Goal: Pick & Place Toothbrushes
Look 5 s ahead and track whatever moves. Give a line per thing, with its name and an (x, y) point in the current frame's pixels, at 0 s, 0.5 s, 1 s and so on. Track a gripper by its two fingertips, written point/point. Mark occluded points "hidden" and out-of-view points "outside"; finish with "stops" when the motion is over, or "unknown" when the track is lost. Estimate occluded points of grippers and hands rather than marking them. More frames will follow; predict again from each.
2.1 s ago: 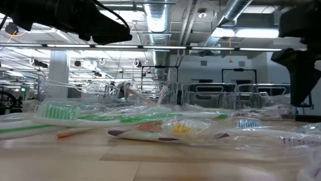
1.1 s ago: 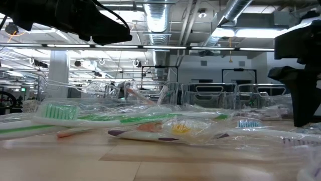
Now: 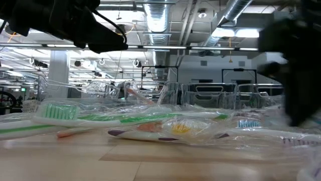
blue and white wrapped toothbrush: (291, 121) (249, 68) (207, 15) (194, 6) (192, 7) (191, 8) (191, 3) (177, 14) (129, 27) (112, 43) (94, 58)
robot's left gripper: (127, 46)/(123, 41) (132, 26)/(126, 15) (147, 6)/outside outside outside outside outside outside (128, 16)/(128, 16) (106, 25)/(106, 26) (98, 58)/(98, 58)
robot's right gripper: (291, 126)/(290, 126) (214, 43)/(213, 42) outside outside outside outside outside outside outside outside outside

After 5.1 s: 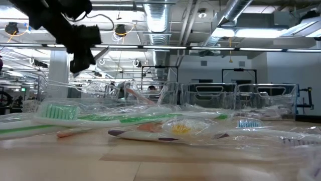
blue and white wrapped toothbrush: (91, 61) (87, 71) (86, 73) (85, 76) (83, 81) (82, 86) (84, 89) (87, 91) (89, 94) stops
robot's left gripper: (95, 62)/(95, 63) (91, 73)/(91, 74) (89, 72)/(89, 74) (90, 75)/(89, 78) (87, 78)/(86, 81) (89, 82)/(87, 86) (84, 77)/(83, 81) (90, 76)/(89, 79) (96, 54)/(94, 59) (90, 49)/(87, 49) (87, 33)/(82, 29)
robot's right gripper: outside outside outside outside outside outside outside outside outside outside/(227, 24) (246, 71)/(209, 76)

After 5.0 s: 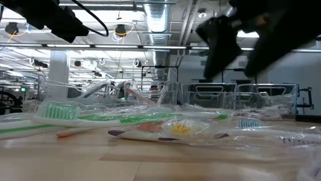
green-bristled wrapped toothbrush: (129, 118) (129, 118) (131, 118) (131, 117) (136, 113) (157, 88) (192, 50) (214, 45) (215, 62) (211, 94) (210, 108)
robot's left gripper: (87, 33)/(82, 29) (92, 33)/(88, 29) (102, 37)/(99, 35) (103, 38)/(100, 35) (103, 38)/(100, 35) (105, 48)/(103, 46) (112, 49)/(108, 46) (112, 44)/(109, 41) stops
robot's right gripper: (243, 66)/(208, 71) (240, 69)/(201, 76) (240, 127)/(205, 122) (231, 134)/(197, 127) (215, 131)/(211, 130) (220, 101)/(217, 100) (244, 50)/(243, 49) (238, 34)/(239, 34) (231, 65)/(232, 65) (224, 92)/(227, 91) (217, 80)/(220, 81)

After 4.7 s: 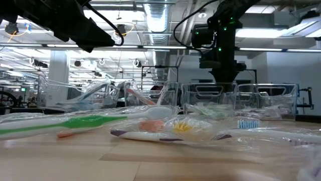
light green wrapped toothbrush: hidden hidden hidden hidden hidden hidden hidden hidden hidden (318, 109) (301, 71)
robot's right gripper: (221, 93)/(224, 93) (209, 57)/(210, 58) (265, 41)/(264, 43) (315, 43)/(309, 45) outside outside outside outside outside outside outside

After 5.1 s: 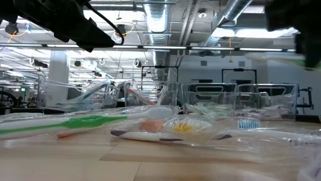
light green wrapped toothbrush: (297, 61) (241, 52) (211, 66) (211, 98) (210, 108) stops
robot's left gripper: (113, 43)/(109, 40) (113, 43)/(109, 40) (115, 44)/(112, 41) (117, 45)/(114, 42) (110, 38)/(105, 36) (90, 3)/outside (96, 29)/(92, 25) (87, 83)/(86, 82) (82, 107)/(81, 107) (78, 113)/(78, 114) (78, 115)/(77, 115)
robot's right gripper: (311, 69)/(311, 70) (221, 42)/(221, 42) (208, 67)/(208, 67) (205, 88)/(209, 89) (200, 69)/(210, 75) (194, 33)/(200, 41) outside/(211, 6) outside/(235, 7) (227, 6)/(232, 17) (228, 5)/(232, 16) outside/(235, 5)

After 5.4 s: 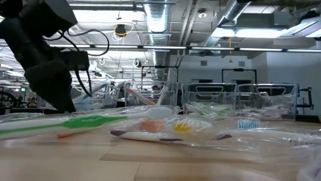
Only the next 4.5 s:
orange and white wrapped toothbrush: (79, 115) (79, 115) (85, 104) (93, 88) (104, 70) (120, 54) (145, 63) (150, 74) (150, 85) (145, 99)
robot's left gripper: (76, 118)/(77, 118) (73, 126)/(73, 127) (74, 126)/(74, 126) (89, 100)/(90, 100) (98, 78)/(99, 77) (126, 41)/(126, 40) (147, 62)/(147, 61) (151, 72)/(152, 72) (149, 87)/(150, 86) (148, 85)/(153, 83)
robot's right gripper: outside/(237, 1) outside outside outside outside (265, 35)/(269, 43) (260, 48)/(266, 54) stops

